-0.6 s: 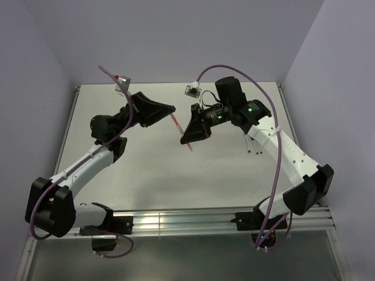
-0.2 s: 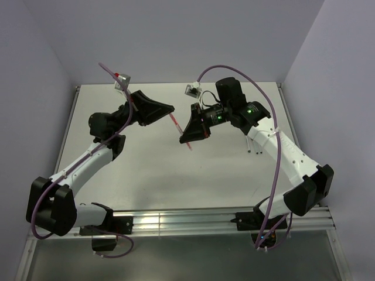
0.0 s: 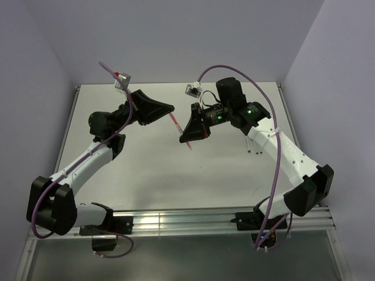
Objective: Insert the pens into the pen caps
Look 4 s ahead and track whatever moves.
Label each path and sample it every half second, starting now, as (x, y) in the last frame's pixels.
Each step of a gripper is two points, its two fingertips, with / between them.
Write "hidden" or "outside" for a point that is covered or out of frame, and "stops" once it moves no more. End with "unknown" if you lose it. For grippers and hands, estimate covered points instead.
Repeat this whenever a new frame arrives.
red pen: (180, 131) (186, 118) (200, 117) (223, 132) (240, 141) stops
robot's left gripper: (174, 108)/(174, 109) (174, 103)/(171, 110) (155, 97)/(165, 102) (146, 100)/(160, 102) (146, 104)/(160, 106) (144, 106)/(159, 108) (144, 106)/(159, 109) (144, 107)/(159, 109) (142, 103)/(157, 106)
robot's right gripper: (179, 139)/(180, 138) (180, 133)/(181, 132) (203, 117)/(204, 117) (233, 137)/(235, 137) (239, 148)/(240, 148) (241, 147)/(242, 147) (240, 146)/(244, 146) (236, 142)/(249, 142) (229, 102)/(245, 100)

